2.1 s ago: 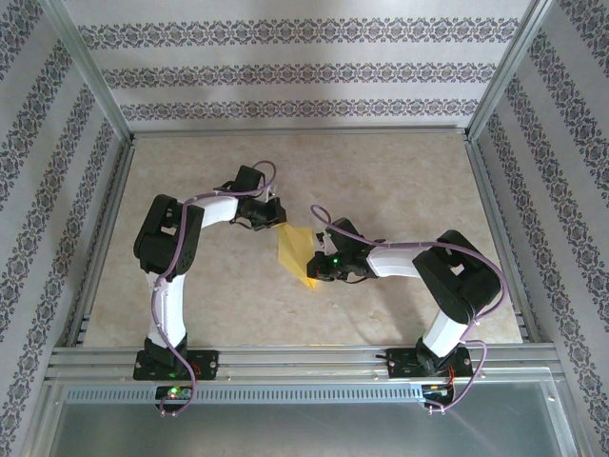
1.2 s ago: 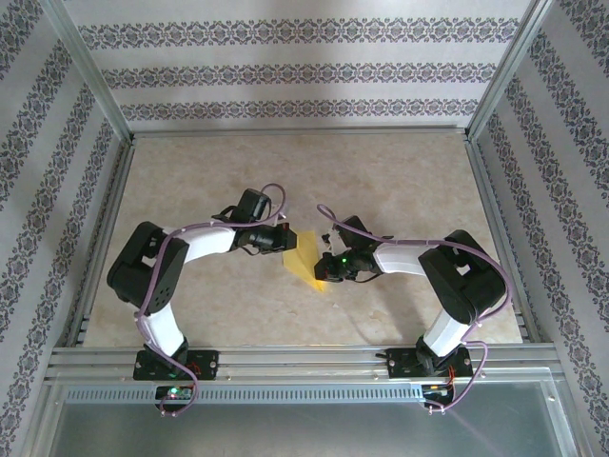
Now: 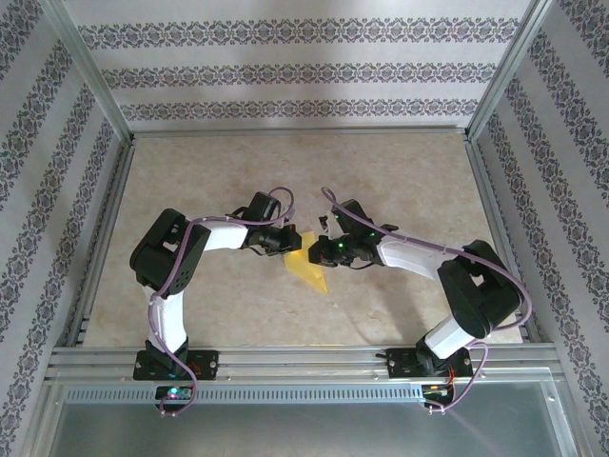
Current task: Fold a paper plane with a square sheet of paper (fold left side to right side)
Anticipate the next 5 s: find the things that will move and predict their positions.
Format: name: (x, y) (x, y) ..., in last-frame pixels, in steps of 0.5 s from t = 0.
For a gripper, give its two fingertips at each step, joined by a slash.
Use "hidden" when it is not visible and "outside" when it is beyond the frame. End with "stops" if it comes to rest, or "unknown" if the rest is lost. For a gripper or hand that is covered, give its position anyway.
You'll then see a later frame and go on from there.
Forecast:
robot's right gripper: (308, 260)/(309, 260) (306, 262)/(306, 262) (304, 263)/(305, 263) (306, 265)/(307, 265) (313, 272)/(314, 272) (317, 277)/(318, 277) (325, 285)/(325, 285) (312, 267)/(312, 267) (301, 263)/(302, 263) (300, 260)/(300, 260) (312, 274)/(312, 274)

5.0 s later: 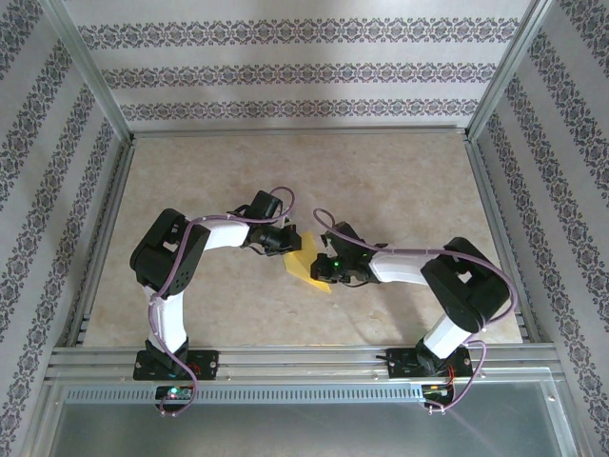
yellow folded paper: (305, 258) (305, 258) (305, 258) (305, 258) (305, 258) (304, 255) (304, 251) (300, 211) (291, 203) stops
robot's left gripper: (301, 249)/(301, 249) (300, 249)/(301, 249) (302, 240)/(306, 239) (266, 230)/(278, 227) (242, 242)/(257, 238) (242, 243)/(257, 239) (242, 241)/(258, 236) (265, 213)/(272, 210) (280, 200)/(283, 199) stops
robot's right gripper: (312, 275)/(313, 275) (327, 289)/(327, 289) (333, 268)/(346, 269) (321, 263)/(335, 263) (317, 259)/(330, 259) (315, 258)/(320, 259) (315, 254)/(315, 254) (315, 211)/(315, 211) (304, 210)/(304, 210) (298, 211)/(299, 211) (311, 205)/(317, 203)

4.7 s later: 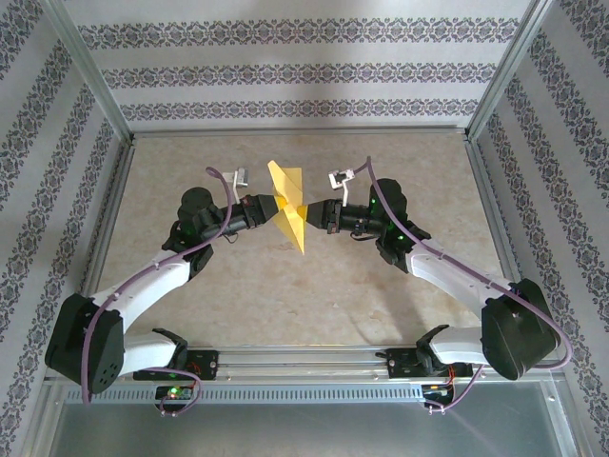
yellow folded paper: (289, 203) (287, 201) (287, 202) (289, 204) (298, 210) (308, 238) (314, 253) stops
robot's left gripper: (286, 201)/(286, 201) (284, 200)/(285, 200) (286, 201)/(286, 201) (285, 201)/(287, 200) (249, 203)/(258, 201) (205, 218)/(217, 213) (204, 219)/(216, 214) (209, 221)/(222, 215) (226, 226)/(240, 220) (245, 231)/(257, 223) (266, 247)/(278, 238)
robot's right gripper: (298, 211)/(299, 210) (311, 212)/(320, 211) (292, 218)/(298, 218) (294, 213)/(296, 213) (307, 220)/(307, 220) (322, 240)/(322, 239) (318, 261)/(318, 259) (312, 274)/(317, 261) (304, 266)/(320, 250) (336, 239)/(359, 235) (365, 237)/(388, 250)

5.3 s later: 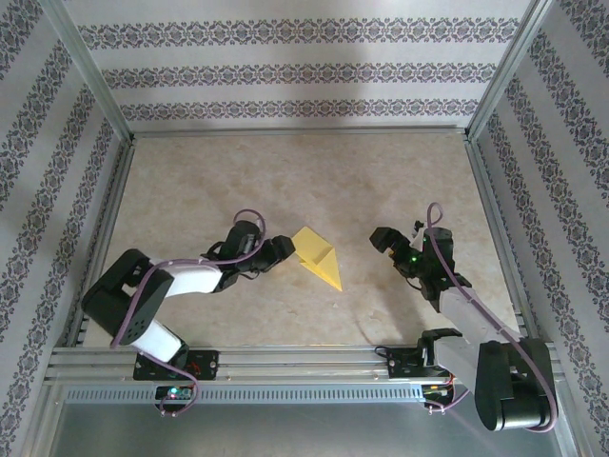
yellow folded paper: (316, 255) (318, 256) (315, 252) (311, 247) (308, 247) (307, 253) (305, 260) (303, 267) stops
robot's left gripper: (283, 256)/(294, 248) (298, 247)/(300, 246) (297, 230)/(297, 230) (298, 229)/(298, 229) (297, 233)/(297, 233) (293, 236)/(293, 236) (290, 240)/(293, 241) (261, 243)/(273, 246) (303, 274)/(315, 286) (307, 278)/(316, 288) (307, 282)/(307, 282)
robot's right gripper: (372, 235)/(388, 252) (372, 230)/(387, 246) (368, 231)/(382, 246) (351, 225)/(363, 234) (317, 240)/(325, 239) (313, 237)/(317, 236) (308, 234)/(309, 234) (309, 247)/(309, 248) (317, 245)/(317, 245) stops

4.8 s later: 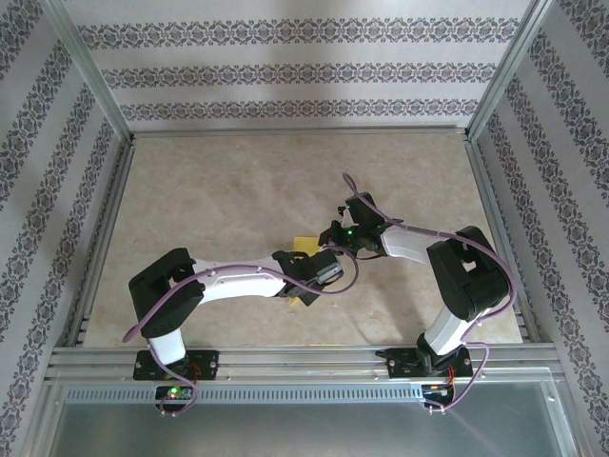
yellow folded paper: (305, 266) (308, 266) (322, 259) (332, 260) (334, 255) (330, 251) stops
robot's left gripper: (306, 280)/(310, 284) (304, 284)/(304, 284) (316, 269)/(317, 269) (331, 273)/(331, 273) (336, 268)/(336, 268) (333, 263)/(333, 263) (330, 258)/(330, 258) (330, 259)/(330, 258) (329, 260)/(330, 259) (322, 257)/(326, 254) (325, 252)/(327, 251)
robot's right gripper: (319, 245)/(319, 245) (340, 234)/(348, 240) (366, 235)/(377, 242) (358, 240)/(369, 246) (349, 247)/(358, 252) (342, 250)/(351, 255) (335, 242)/(344, 247) (329, 240)/(338, 245) stops

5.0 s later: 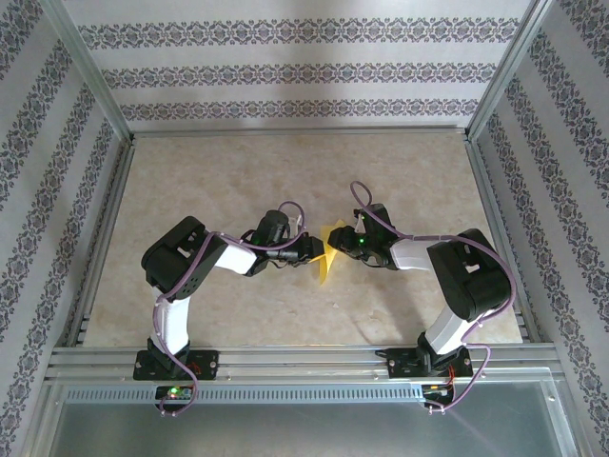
robot's left gripper: (325, 252)/(327, 251) (322, 253)/(323, 253) (322, 253)/(323, 253) (322, 254)/(323, 253) (321, 254)/(321, 254) (321, 254)/(321, 254) (321, 254)/(321, 254) (320, 254)/(320, 253) (320, 253)/(320, 253) (310, 251)/(315, 249) (319, 250)/(321, 249)

